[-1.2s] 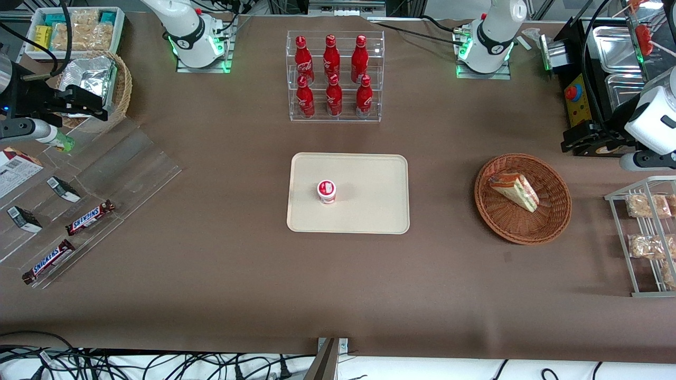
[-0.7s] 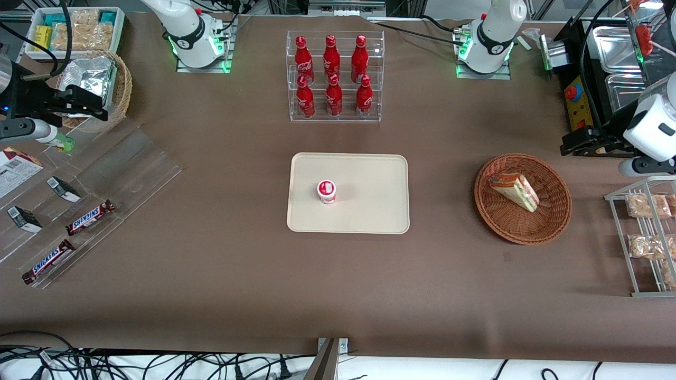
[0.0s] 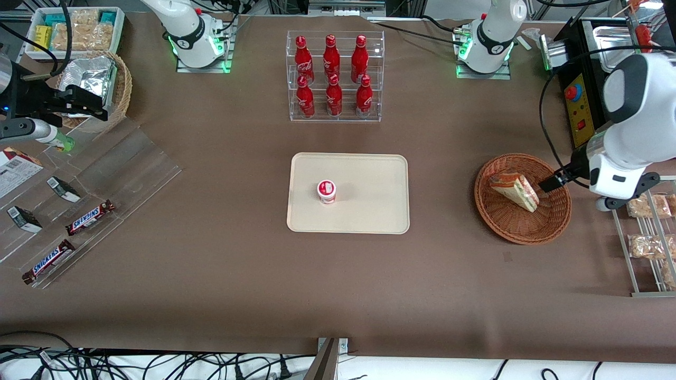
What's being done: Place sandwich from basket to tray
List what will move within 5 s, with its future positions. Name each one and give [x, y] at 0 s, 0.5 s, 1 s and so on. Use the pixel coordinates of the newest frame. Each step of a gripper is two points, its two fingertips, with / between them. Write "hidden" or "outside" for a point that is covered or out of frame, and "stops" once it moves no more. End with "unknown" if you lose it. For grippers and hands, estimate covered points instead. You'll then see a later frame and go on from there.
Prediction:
wrapped triangular sandwich: [515, 191] [515, 191] [515, 191] [515, 191] [518, 193] [526, 188] [535, 182] [497, 173] [433, 176] [394, 182] [386, 185]
gripper: [542, 185]/[571, 168] [526, 195]/[546, 174] [512, 198]/[528, 177] [507, 199]/[521, 181] [512, 196]/[517, 189] [531, 191]/[536, 187] [546, 180]/[552, 176] [495, 163]/[502, 163] [423, 163]/[430, 163] [388, 171]/[395, 172] [377, 174]/[382, 174]

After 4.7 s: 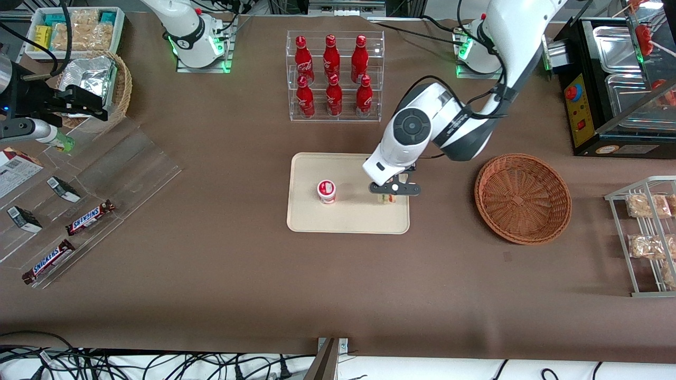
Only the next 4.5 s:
gripper: [383, 173]/[389, 173] [376, 175]/[380, 175] [372, 180]/[386, 181] [374, 190]/[404, 187] [441, 188]/[475, 172] [479, 178]/[514, 160] [548, 166]/[588, 156] [572, 146]/[617, 149] stops

